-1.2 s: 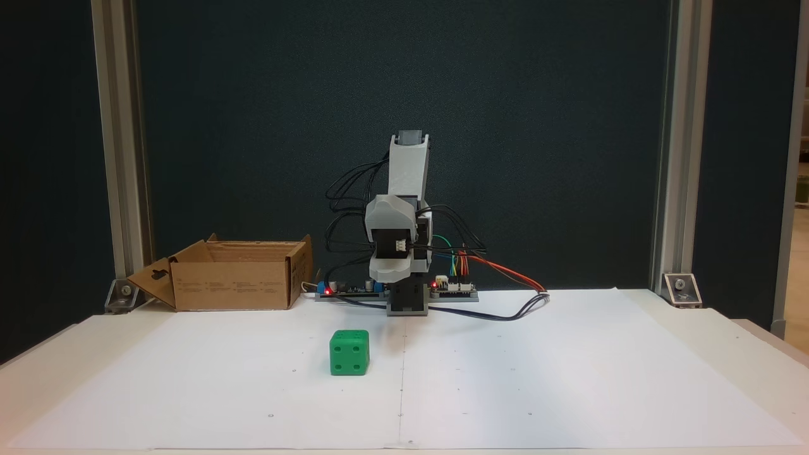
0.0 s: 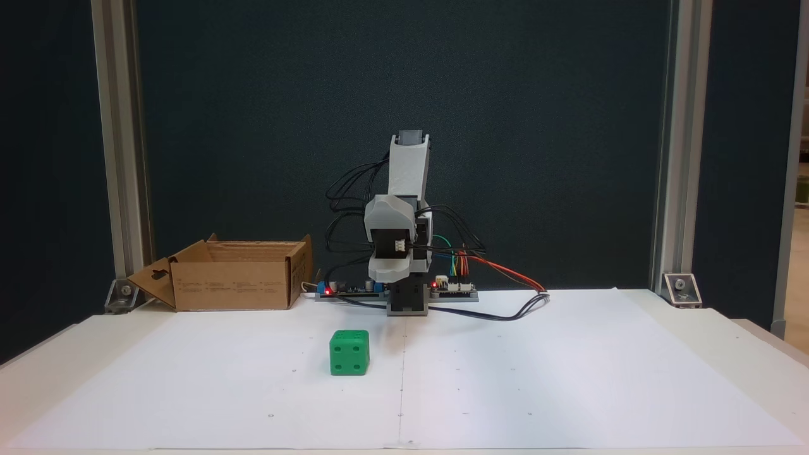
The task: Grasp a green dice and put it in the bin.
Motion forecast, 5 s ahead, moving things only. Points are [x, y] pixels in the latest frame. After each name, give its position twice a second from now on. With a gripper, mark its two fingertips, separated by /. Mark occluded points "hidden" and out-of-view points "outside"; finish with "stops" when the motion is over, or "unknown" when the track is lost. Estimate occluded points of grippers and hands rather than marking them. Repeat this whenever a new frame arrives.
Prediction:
green dice: [349, 353] [349, 353] [349, 353] [349, 353] [349, 353] [349, 353] [349, 353] [349, 353] [349, 353] [349, 353] [350, 313]
gripper: [391, 209]/[391, 263] [357, 229]/[364, 277] [334, 205]/[352, 239] [356, 286]/[372, 273] [352, 311]/[366, 297] [350, 341]/[363, 321] [350, 347]/[363, 328] [350, 373]/[363, 348] [342, 386]/[357, 362] [343, 389]/[356, 369] [341, 389]/[349, 379]

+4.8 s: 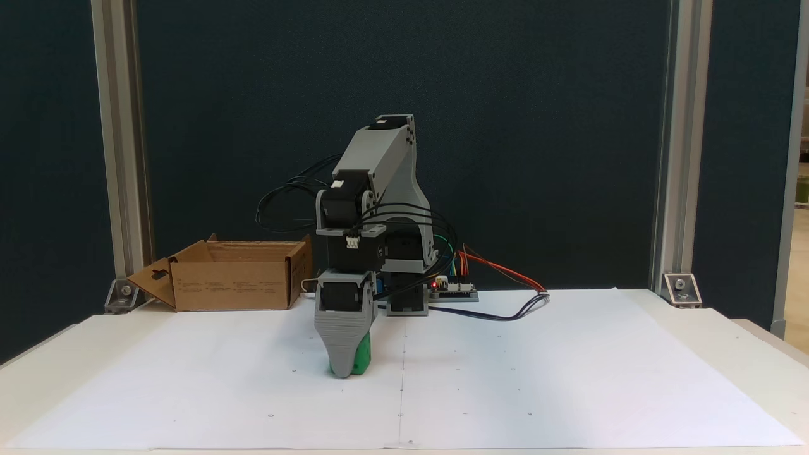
green dice: [350, 353] [349, 253] [279, 200] [224, 195] hidden hidden hidden hidden hidden hidden hidden
gripper: [346, 387]/[355, 374] [342, 317]/[350, 314] [272, 214]/[289, 222] [199, 210]/[220, 217] [221, 255]/[255, 256] [167, 132]/[210, 167] [364, 187]/[375, 227] [420, 117]/[421, 178] [405, 127]/[406, 188] [392, 139]/[392, 194] [394, 161]/[394, 213]

